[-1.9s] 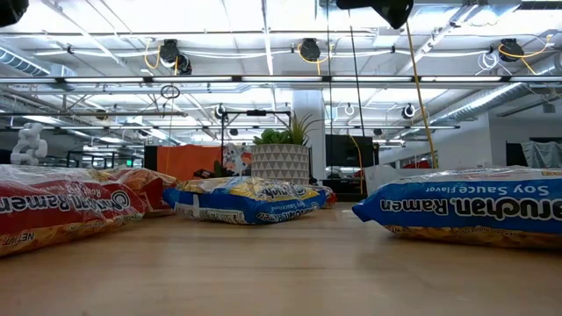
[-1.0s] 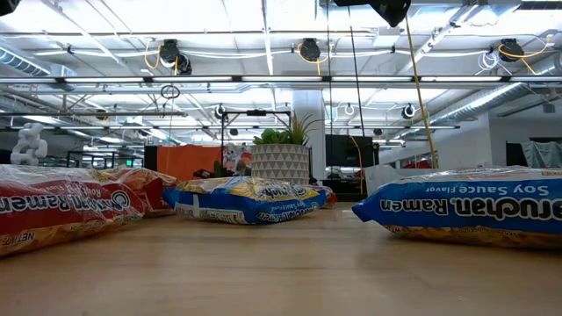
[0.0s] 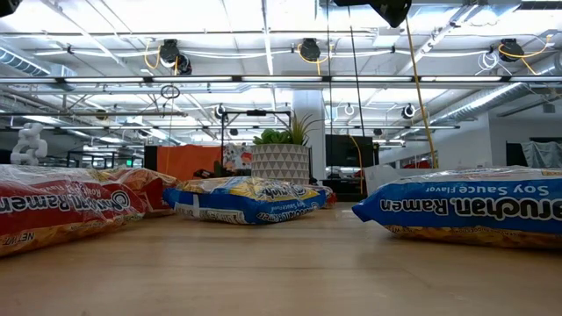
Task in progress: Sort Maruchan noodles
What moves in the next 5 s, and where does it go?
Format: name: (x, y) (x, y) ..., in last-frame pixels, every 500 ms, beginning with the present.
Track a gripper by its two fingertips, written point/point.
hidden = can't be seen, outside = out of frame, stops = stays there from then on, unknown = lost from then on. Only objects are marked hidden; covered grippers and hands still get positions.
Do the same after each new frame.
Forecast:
blue soy sauce ramen packet: (245, 200) (245, 200) (245, 200) (245, 200) (245, 200) (245, 200) (245, 200) (245, 200) (242, 200) (237, 199) (232, 199)
robot's left gripper: outside outside (86, 25)/(59, 8) (133, 14)/(116, 1) (139, 22)/(125, 11) (139, 22)/(125, 11) (139, 22)/(125, 11) (139, 22)/(125, 11) (139, 22)/(125, 12) (148, 31)/(139, 22) (149, 32)/(141, 23)
robot's right gripper: outside/(339, 4) outside/(331, 3) (315, 55)/(317, 66) (310, 108)/(312, 116) (306, 133)/(311, 141) (326, 170)/(329, 173) (324, 175)/(326, 180) (328, 181)/(330, 186) (328, 183)/(330, 188) (313, 225)/(314, 228) (306, 217)/(307, 218)

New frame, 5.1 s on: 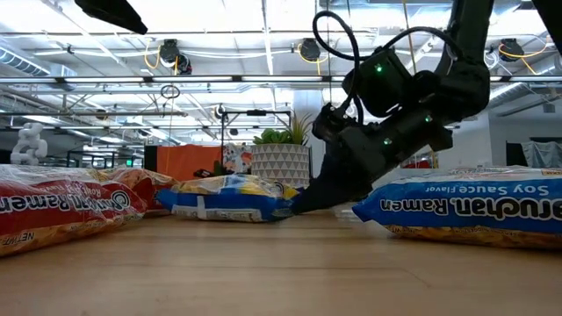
blue soy sauce ramen packet: (231, 198) (251, 170) (284, 127) (309, 84) (315, 46) (318, 3) hidden hidden hidden (363, 0) (367, 13)
robot's left gripper: (149, 33)/(141, 23) (149, 32)/(142, 23) (160, 24)/(163, 17) (161, 26)/(164, 18) outside outside outside outside outside outside outside
robot's right gripper: (305, 210)/(305, 210) (304, 133)/(304, 134) (312, 48)/(312, 48) (320, 39)/(320, 39) outside outside outside outside outside outside outside

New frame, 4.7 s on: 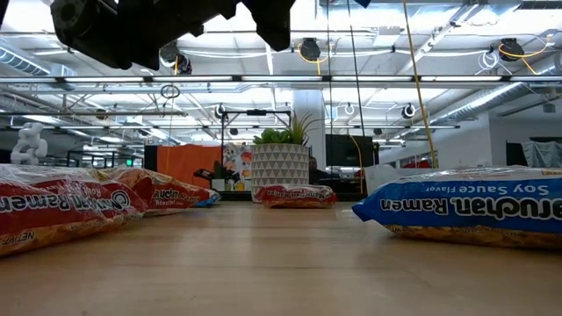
blue soy sauce ramen packet: (363, 0) (369, 22) (376, 44) (383, 66) (363, 99) (346, 127) (341, 137) (336, 145) (341, 132) (348, 110) hidden
robot's left gripper: outside outside outside (334, 75)/(338, 64) (316, 113)/(322, 109) (309, 127)/(316, 125) (309, 129)/(315, 128) (308, 130)/(315, 129) (309, 131)/(315, 129) (289, 103)/(298, 92) (225, 110)/(235, 106)
robot's right gripper: outside outside outside outside (362, 10)/(362, 30) (347, 89)/(353, 97) (350, 108)/(351, 121) (343, 112)/(344, 122) (346, 116)/(345, 121) (359, 77)/(358, 85) outside

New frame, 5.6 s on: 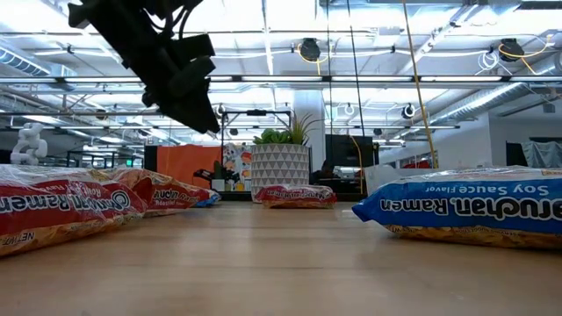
robot's left gripper: (207, 132)/(219, 132) (202, 136)/(214, 137) (204, 135)/(216, 135) (204, 135)/(216, 135) (204, 136)/(216, 136) (205, 136)/(217, 136) (208, 134)/(220, 133) (177, 151)/(190, 155) (143, 158)/(157, 166) (133, 167)/(144, 176) (138, 181)/(147, 192)

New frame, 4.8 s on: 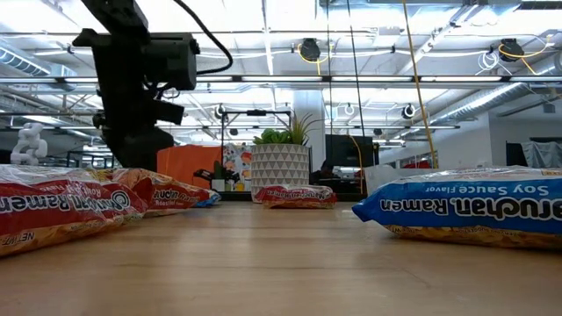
blue soy sauce ramen packet: (182, 196) (182, 196) (182, 196) (187, 192) (193, 189) (205, 183) (234, 162) (235, 120) (229, 92) (236, 60) (243, 36)
robot's left gripper: (134, 175)/(144, 184) (142, 189)/(150, 201) (150, 197)/(157, 210) (153, 202)/(156, 209) (159, 203)/(160, 204) (178, 177)/(178, 177) (202, 136)/(202, 136) (216, 89)/(216, 90) (218, 47)/(217, 48) (214, 4)/(214, 5) outside

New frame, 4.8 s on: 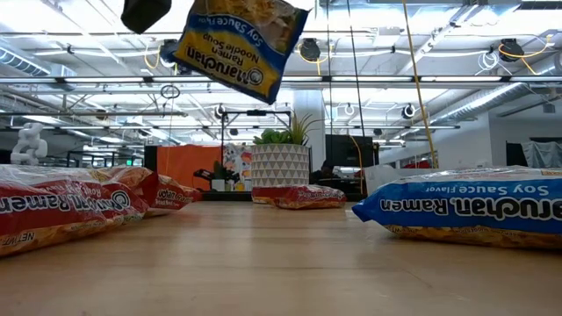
blue soy sauce ramen packet: (240, 40) (248, 30) (253, 25) (251, 22) (253, 19) (256, 16) (259, 14) (260, 15) (260, 15) (260, 15) (280, 9)
robot's right gripper: outside outside outside/(326, 23) (291, 24)/(295, 53) (280, 23)/(283, 45) (282, 28)/(283, 39) (291, 18)/(292, 30) (292, 20)/(293, 32) (292, 21)/(293, 32) (292, 21)/(292, 31) (300, 32)/(300, 42)

